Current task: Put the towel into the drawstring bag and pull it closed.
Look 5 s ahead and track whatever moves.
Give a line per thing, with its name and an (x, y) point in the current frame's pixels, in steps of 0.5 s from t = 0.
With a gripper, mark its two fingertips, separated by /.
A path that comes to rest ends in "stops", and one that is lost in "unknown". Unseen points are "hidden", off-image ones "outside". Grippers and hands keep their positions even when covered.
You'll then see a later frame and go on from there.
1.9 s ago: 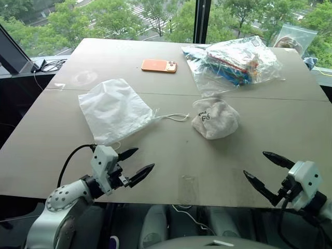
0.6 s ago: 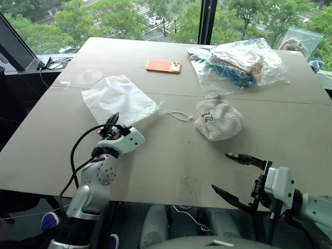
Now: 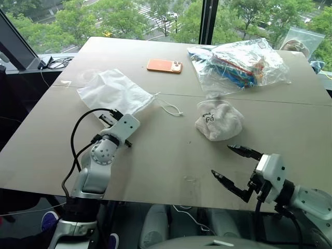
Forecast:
white drawstring bag: (115, 94) (128, 102) (131, 103) (133, 103) (139, 103) (143, 104) (144, 106) (143, 108) (142, 111) (137, 110) (135, 107)
beige towel with black print: (218, 120) (218, 120) (218, 120) (218, 120) (218, 120) (218, 120) (218, 120) (212, 119) (198, 118) (197, 125) (198, 127)
left gripper: (117, 113)/(116, 109) (134, 123)/(137, 122) (136, 120)/(140, 116) (139, 114)/(142, 111) (147, 112)/(149, 111) (153, 110)/(156, 109) (155, 112)/(158, 111) (156, 113)/(159, 113) (156, 116)/(159, 116) (154, 116)/(156, 116) (153, 115)/(155, 115)
right gripper: (227, 146)/(211, 170) (228, 146)/(212, 170) (227, 149)/(211, 172) (229, 144)/(212, 167) (233, 130)/(215, 150) (231, 126)/(219, 143) (222, 128)/(220, 137) (212, 123)/(215, 129) (200, 122)/(202, 127) (202, 132)/(204, 135) (202, 134)/(203, 137)

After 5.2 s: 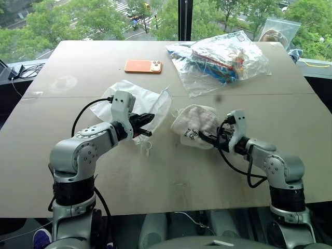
white drawstring bag: (135, 107) (136, 107) (136, 107) (145, 106) (153, 106) (154, 104) (142, 97) (134, 90) (135, 89) (138, 91) (153, 92)
beige towel with black print: (196, 126) (194, 124) (193, 124) (181, 123) (176, 126) (173, 131) (169, 129) (167, 121) (168, 111) (171, 104) (176, 112)
left gripper: (153, 115)/(155, 115) (153, 114)/(155, 114) (153, 114)/(155, 114) (162, 113)/(165, 114) (164, 117)/(166, 117) (166, 120)/(169, 121) (169, 123)/(172, 124) (169, 128)/(173, 130) (175, 125)/(179, 127) (182, 116)/(186, 117) (182, 111)/(185, 112)
right gripper: (198, 132)/(200, 135) (197, 129)/(198, 132) (196, 132)/(197, 134) (186, 131)/(188, 133) (181, 133)/(183, 135) (174, 133)/(176, 135) (167, 129)/(169, 132) (166, 122)/(167, 125) (169, 113)/(170, 117) (174, 108)/(175, 111) (177, 114)/(178, 118)

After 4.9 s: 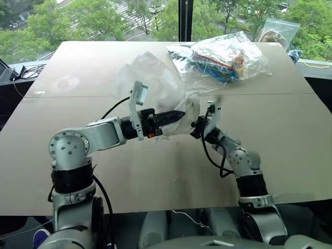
white drawstring bag: (154, 92) (151, 95) (151, 96) (158, 117) (160, 117) (161, 117) (161, 115) (161, 111) (164, 107) stops
beige towel with black print: (178, 112) (168, 112) (164, 108) (163, 123) (166, 123) (166, 123) (166, 120) (167, 115) (169, 111) stops
left gripper: (182, 112)/(185, 113) (183, 108)/(186, 109) (184, 125)/(187, 126) (174, 118)/(177, 119) (164, 121)/(168, 122) (164, 121)/(167, 122) (154, 125)/(157, 127) (141, 131)/(145, 134) (137, 143)/(142, 146) (144, 137)/(148, 140) (150, 132)/(154, 133)
right gripper: (179, 115)/(181, 118) (169, 114)/(170, 117) (171, 111)/(172, 115) (180, 117)/(171, 127) (197, 116)/(183, 131) (209, 122)/(199, 128) (210, 119)/(204, 123) (214, 114)/(210, 116) (216, 109)/(215, 111) (218, 109)/(217, 111) (220, 109)/(219, 111)

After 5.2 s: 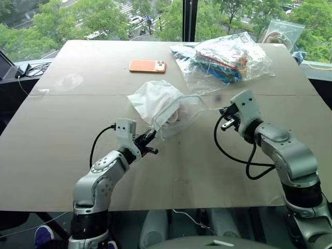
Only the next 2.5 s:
white drawstring bag: (164, 107) (178, 89) (187, 73) (189, 102) (190, 131) (191, 144)
beige towel with black print: (169, 111) (180, 92) (189, 77) (190, 103) (191, 130) (191, 141)
left gripper: (153, 130)/(156, 131) (116, 92)/(119, 94) (92, 65)/(95, 66) (114, 92)/(120, 96) (136, 119)/(144, 125) (141, 131)/(155, 140)
right gripper: (220, 109)/(219, 111) (261, 78)/(260, 80) (302, 51)/(301, 53) (281, 98)/(278, 102) (260, 144)/(254, 150) (256, 161)/(243, 172)

